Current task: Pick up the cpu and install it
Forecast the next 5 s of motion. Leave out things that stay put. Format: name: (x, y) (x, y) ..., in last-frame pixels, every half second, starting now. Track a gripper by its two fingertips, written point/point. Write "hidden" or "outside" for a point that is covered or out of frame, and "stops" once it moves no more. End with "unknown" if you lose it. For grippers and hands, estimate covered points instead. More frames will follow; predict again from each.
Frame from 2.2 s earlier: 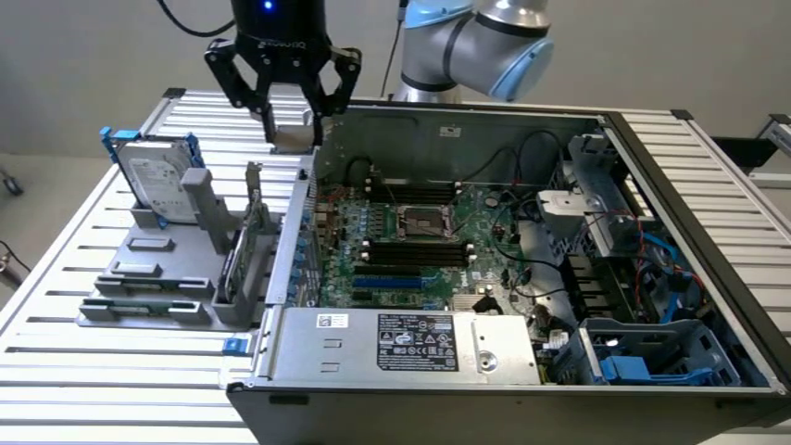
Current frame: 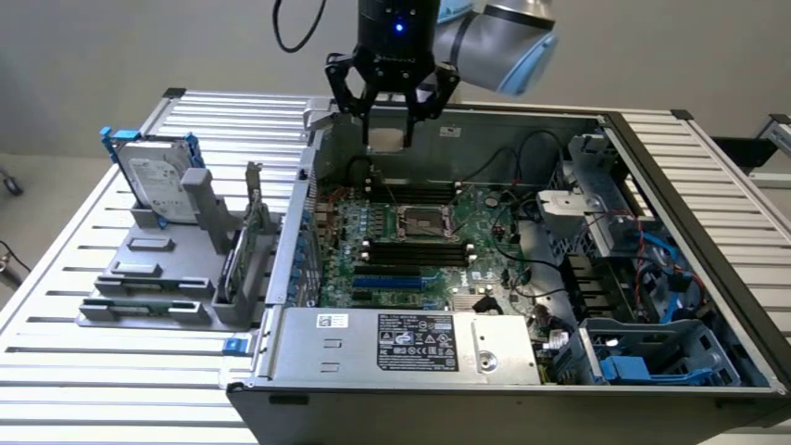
silver square CPU: (386, 141) (403, 144) (420, 147) (428, 153) (433, 158) (433, 164) (432, 169) (431, 176) (431, 180) (431, 184) (430, 187)
gripper: (405, 143)/(369, 141) (422, 144)/(387, 143) (439, 149)/(404, 147) (448, 155)/(414, 153) (450, 160)/(417, 159) (450, 166)/(417, 164) (449, 171)/(416, 170) (448, 176)/(416, 175) (447, 181)/(416, 180) (446, 186)/(415, 185) (446, 189)/(414, 188)

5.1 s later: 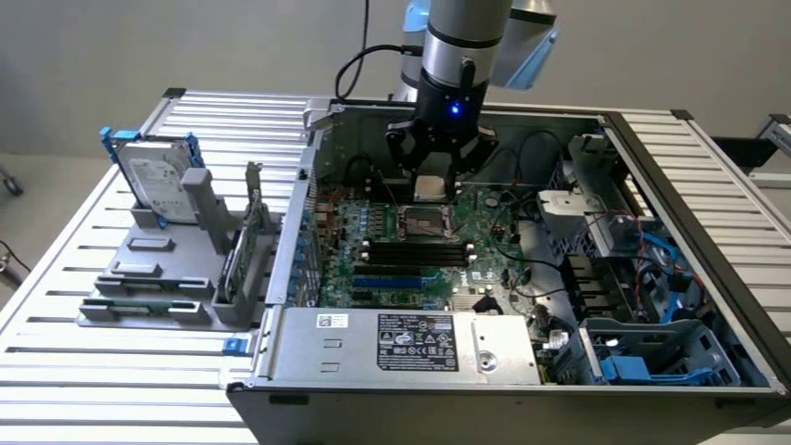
gripper: (446, 189)/(414, 188) (446, 189)/(414, 188) (446, 189)/(414, 188) (445, 189)/(413, 188) (445, 191)/(414, 188) (445, 194)/(414, 189) (445, 197)/(415, 189) (445, 199)/(416, 190) (445, 201)/(417, 191) stops

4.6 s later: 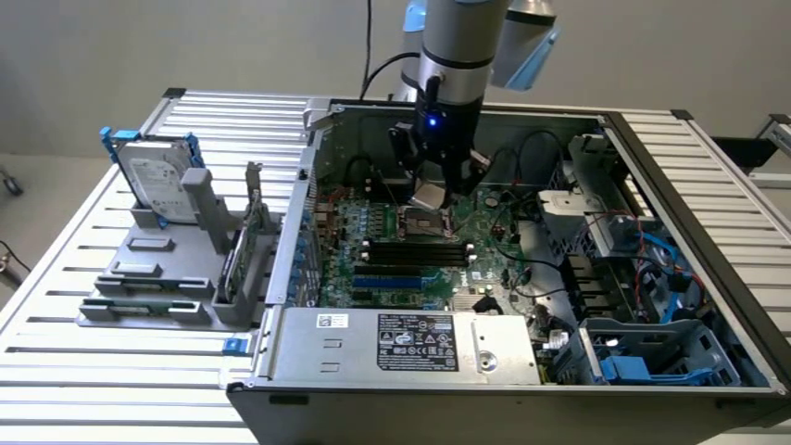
gripper: (445, 204)/(418, 191) (445, 206)/(419, 192) (444, 208)/(420, 193) (444, 210)/(422, 194) (443, 212)/(423, 194) (443, 214)/(424, 195) (442, 216)/(426, 196) (441, 218)/(427, 197) stops

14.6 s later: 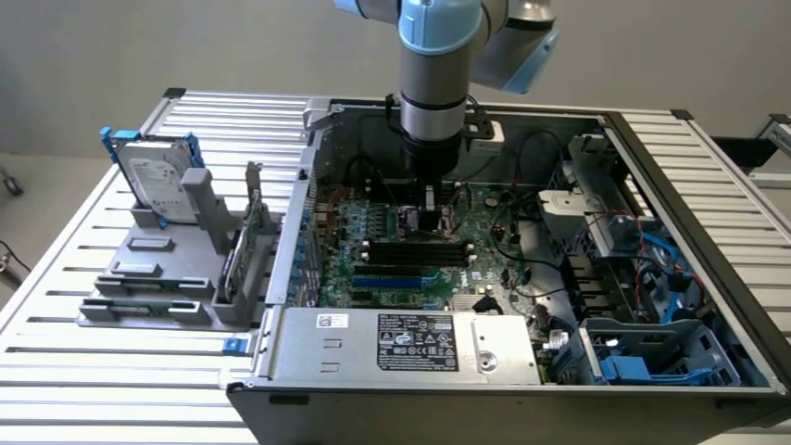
gripper: (426, 234)/(424, 212) (426, 235)/(424, 209) (427, 231)/(425, 205) (428, 222)/(426, 196) (429, 211)/(427, 191) (429, 202)/(428, 192) (431, 192)/(431, 191) (441, 187)/(441, 187) (455, 184)/(455, 184) (470, 182)/(470, 182) (479, 183)/(479, 182)

